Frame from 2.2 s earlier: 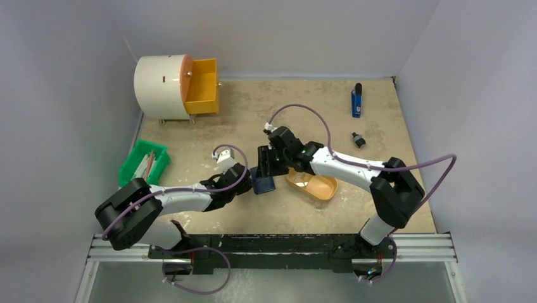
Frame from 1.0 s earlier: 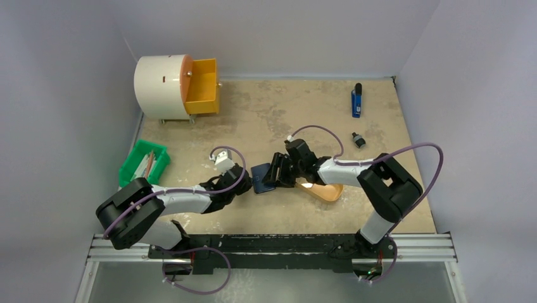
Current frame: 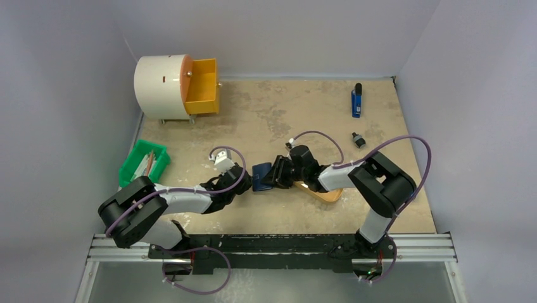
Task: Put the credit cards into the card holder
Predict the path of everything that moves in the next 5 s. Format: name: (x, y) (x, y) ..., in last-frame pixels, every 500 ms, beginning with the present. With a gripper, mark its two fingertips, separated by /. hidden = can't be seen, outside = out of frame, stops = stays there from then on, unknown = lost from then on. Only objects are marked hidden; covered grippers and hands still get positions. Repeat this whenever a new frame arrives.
dark blue card holder: (263, 177) (262, 152) (261, 128) (267, 114) (274, 105) (274, 105) (265, 104) (248, 103) (235, 112) (256, 137) (275, 160)
robot's left gripper: (248, 180)/(250, 178) (247, 180)/(250, 179) (218, 147)/(229, 141) (223, 117)/(235, 111) (244, 124)/(258, 118) (253, 120)/(266, 113) (266, 114)/(273, 109) (263, 112)/(265, 111) (205, 118)/(207, 117) (246, 149)/(249, 150) (266, 162)/(267, 165)
robot's right gripper: (261, 181)/(266, 184) (261, 183)/(262, 183) (268, 142)/(269, 141) (282, 115)/(283, 114) (284, 106)/(285, 105) (283, 107)/(284, 106) (282, 107)/(283, 107) (271, 118)/(281, 104) (268, 133)/(290, 109) (283, 155)/(295, 140) (299, 185)/(301, 159)

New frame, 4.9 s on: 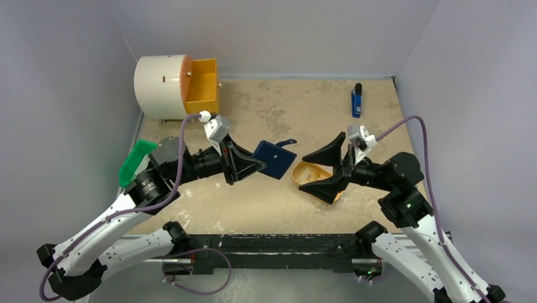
dark blue card holder: (274, 159) (276, 167) (273, 168) (272, 166) (272, 165) (271, 157) (274, 132) (275, 125) (275, 127) (273, 132) (269, 141)
robot's left gripper: (265, 160)/(266, 163) (268, 168)/(269, 171) (264, 168)/(265, 172) (264, 167)/(265, 170) (265, 166)/(266, 170) (254, 145)/(262, 161) (264, 133)/(267, 141) (272, 128)/(274, 132) (279, 132)/(279, 133) (274, 141)/(275, 142) (267, 151)/(268, 152)
robot's right gripper: (299, 184)/(302, 158) (295, 178)/(296, 156) (289, 171)/(289, 152) (285, 168)/(283, 154) (280, 170)/(278, 164) (280, 159)/(280, 157) (280, 136)/(281, 135) (281, 132)/(282, 131) (281, 130)/(281, 129) (283, 149)/(284, 137) (291, 156)/(295, 141)

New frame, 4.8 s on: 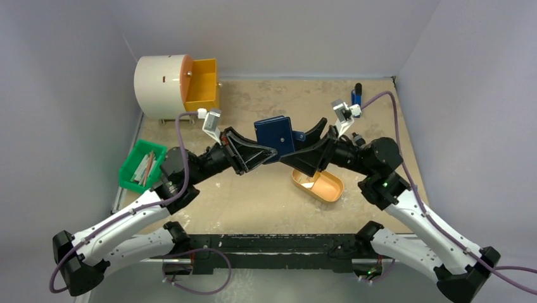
dark blue card holder: (275, 140) (257, 144) stops
robot's left gripper: (276, 148)/(276, 149) (258, 151)/(259, 153) stops
robot's right gripper: (281, 157)/(282, 144) (300, 140)/(308, 127) (290, 138)/(296, 132) (289, 139)/(294, 135) (288, 139)/(290, 137) stops

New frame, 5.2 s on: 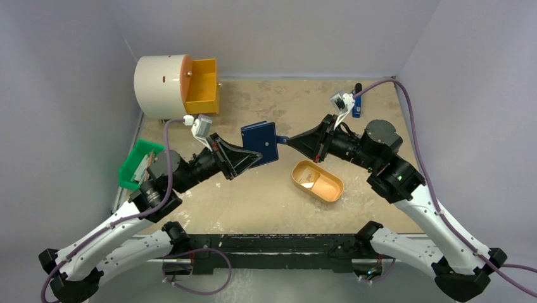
dark blue card holder: (260, 144) (261, 138) (261, 131) (261, 131) (263, 132) (265, 133) (265, 134) stops
robot's left gripper: (260, 152)/(261, 153) (262, 143)/(263, 144) (259, 139)/(261, 140) (260, 139)/(262, 139) (264, 141)/(266, 141) (264, 141)/(266, 142) (267, 145)/(269, 145) (267, 147)/(269, 148) stops
robot's right gripper: (287, 139)/(287, 139) (287, 135)/(287, 135) (280, 134)/(280, 134) (275, 132)/(275, 132) (272, 132)/(272, 132) (272, 132)/(272, 132) (272, 135)/(272, 135) stops

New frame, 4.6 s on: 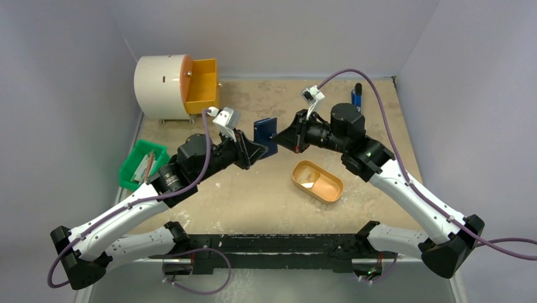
dark blue card holder: (265, 138) (266, 138) (266, 140) (265, 143) (261, 146) (254, 152) (268, 157) (268, 156) (271, 144) stops
robot's left gripper: (268, 149)/(270, 150) (268, 149)/(270, 151) (269, 151)/(271, 152) (268, 153)/(270, 154) (260, 154)/(262, 155) (256, 161)/(257, 163) (269, 167)/(270, 169) (269, 165)/(269, 167) (263, 149)/(267, 160) (260, 141)/(266, 149) (266, 145)/(266, 146)
robot's right gripper: (271, 139)/(271, 139) (272, 139)/(272, 139) (271, 140)/(271, 140) (269, 142)/(270, 142) (270, 152)/(280, 142) (276, 169)/(279, 153) (279, 174)/(275, 161) (275, 171)/(274, 169) (277, 160)/(277, 157) stops

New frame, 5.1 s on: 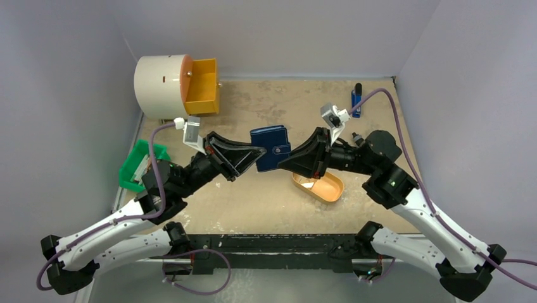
dark blue card holder: (271, 148) (276, 155) (274, 157) (276, 153) (274, 152) (271, 153) (271, 153) (268, 153) (258, 151) (249, 150) (257, 148)
robot's left gripper: (266, 146)/(267, 148) (270, 152)/(271, 154) (268, 153)/(268, 158) (274, 157)/(275, 165) (274, 160)/(274, 162) (272, 161)/(272, 163) (272, 161)/(273, 163) (273, 161)/(274, 163) (263, 152)/(264, 153) (249, 157)/(251, 157) (251, 161)/(253, 161)
robot's right gripper: (278, 163)/(278, 160) (279, 174)/(277, 163) (277, 170)/(277, 169) (277, 166)/(277, 164) (280, 172)/(278, 159) (283, 158)/(284, 140) (274, 156)/(277, 141) (274, 155)/(278, 144) (301, 158)/(308, 140) (295, 162)/(310, 153) (300, 167)/(318, 163)

